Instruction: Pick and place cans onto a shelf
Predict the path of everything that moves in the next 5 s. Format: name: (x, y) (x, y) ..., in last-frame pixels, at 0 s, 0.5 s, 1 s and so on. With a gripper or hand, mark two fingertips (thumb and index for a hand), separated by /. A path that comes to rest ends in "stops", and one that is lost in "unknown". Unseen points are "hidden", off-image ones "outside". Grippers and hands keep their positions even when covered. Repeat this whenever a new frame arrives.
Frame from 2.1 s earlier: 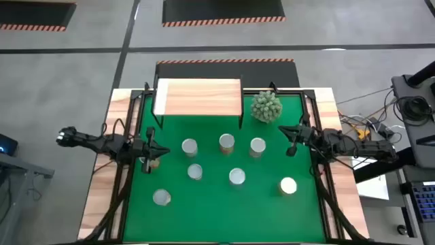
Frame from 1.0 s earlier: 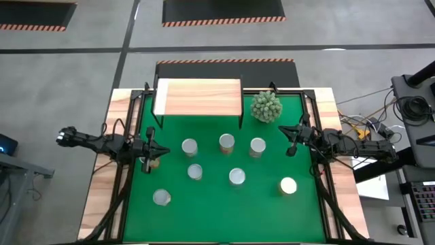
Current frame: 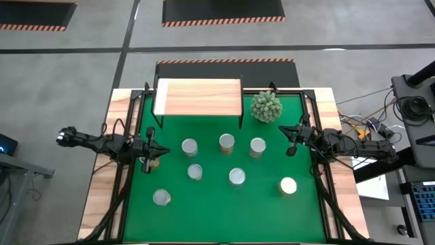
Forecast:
robot's left gripper: (170, 150)/(170, 150) (170, 150)/(170, 150) (170, 150)/(170, 150) (170, 150)/(170, 150) (170, 150)/(170, 150) (169, 150)/(169, 150) (165, 146)/(165, 146) (154, 138)/(154, 138) (149, 133)/(149, 133) (143, 129)/(143, 129) (143, 127)/(143, 127)
robot's right gripper: (275, 129)/(275, 129) (275, 129)/(275, 129) (275, 129)/(275, 129) (275, 129)/(275, 129) (275, 129)/(275, 129) (275, 129)/(275, 129) (275, 129)/(275, 129) (274, 127)/(274, 127) (269, 123)/(269, 123) (260, 122)/(260, 122) (247, 138)/(247, 138)

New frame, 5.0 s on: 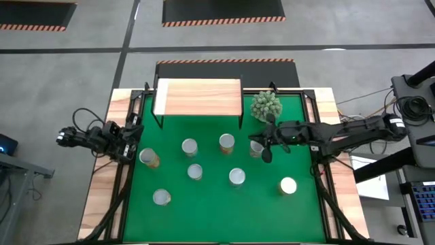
can with red-orange label: (226, 144) (226, 144) (226, 144) (226, 144) (226, 144) (226, 144) (223, 143) (216, 126) (209, 103) (207, 101) (208, 100)
robot's left gripper: (143, 127)/(143, 127) (143, 126)/(143, 126) (141, 123)/(141, 123) (139, 119)/(139, 119) (136, 117)/(136, 117) stops
robot's right gripper: (247, 138)/(247, 138) (240, 145)/(240, 145) (236, 142)/(236, 141) (231, 151)/(233, 136) (229, 151)/(233, 136) (225, 149)/(228, 137) (225, 145)/(228, 135) (215, 130)/(220, 119) (208, 102)/(215, 93) (206, 103)/(213, 94) (206, 101)/(215, 90)

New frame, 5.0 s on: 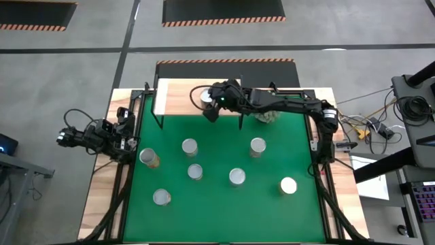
can with red-orange label: (208, 100) (209, 100) (194, 101) (188, 102) (186, 102) (186, 102) (186, 102) (182, 101) (174, 101) stops
robot's left gripper: (134, 116)/(134, 116) (134, 117)/(134, 117) (133, 116)/(133, 116) (137, 118)/(137, 118) (180, 120)/(180, 120) (190, 99)/(190, 99) (187, 96)/(187, 96) (183, 97)/(183, 97) (172, 97)/(172, 97) (174, 99)/(174, 99) (179, 155)/(179, 155)
robot's right gripper: (206, 101)/(215, 90) (222, 98)/(226, 89) (205, 95)/(205, 95) (219, 120)/(219, 120) (234, 131)/(234, 131) (239, 129)/(239, 129) stops

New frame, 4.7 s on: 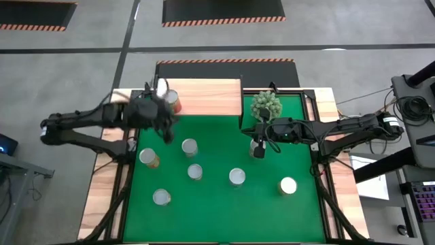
can with pale label: (257, 148) hidden hidden hidden hidden (257, 148) (257, 148) (255, 148) (246, 139) (220, 115) (203, 95)
robot's left gripper: (182, 119)/(182, 119) (178, 156)/(178, 156) (181, 153)/(181, 153) (181, 153)/(181, 153) (182, 153)/(182, 153) (182, 153)/(182, 153) (183, 153)/(183, 153) (186, 153)/(186, 153) (186, 138)/(186, 138) (170, 116)/(170, 116) (170, 115)/(170, 115)
robot's right gripper: (241, 131)/(241, 131) (240, 132)/(241, 132) (229, 136)/(229, 136) (242, 162)/(242, 162) (252, 165)/(251, 160) (260, 154)/(261, 138) (258, 155)/(261, 140) (252, 153)/(255, 141) (246, 148)/(247, 134) (219, 120)/(218, 105) (202, 95)/(202, 81)

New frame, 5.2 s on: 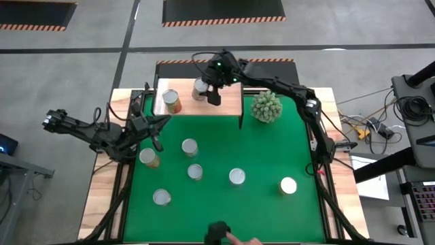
can with pale label: (200, 89) (199, 91) (200, 91) (200, 91) (200, 91) (193, 88) (183, 86) (177, 86) stops
human hand: (230, 244)/(226, 233) (228, 244)/(224, 229) (228, 244)/(224, 229) outside outside (224, 244)/(220, 237) (219, 244)/(214, 236) (212, 244)/(207, 235) (208, 244)/(202, 235) (204, 244)/(198, 235) outside
robot's right gripper: (199, 93)/(200, 80) (199, 94)/(199, 81) (199, 95)/(200, 81) (199, 91)/(201, 75) (213, 91)/(214, 81) (206, 87)/(206, 87) (199, 84)/(199, 84) (190, 84)/(190, 84) (184, 82)/(184, 82) (182, 80)/(182, 80) (191, 78)/(191, 78)

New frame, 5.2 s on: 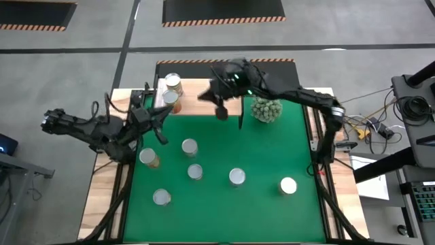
robot's left gripper: (172, 105)/(172, 105) (181, 91)/(181, 91) (171, 82)/(171, 82) (176, 78)/(176, 78) (174, 80)/(174, 80) (176, 93)/(176, 93) (157, 152)/(157, 152) (150, 157)/(152, 158) (140, 150)/(155, 155) (141, 151)/(157, 156) (144, 154)/(156, 158)
robot's right gripper: (199, 98)/(199, 98) (227, 141)/(227, 141) (241, 146)/(241, 146) (242, 146)/(242, 146) (241, 146)/(241, 146) (242, 147)/(242, 147) stops

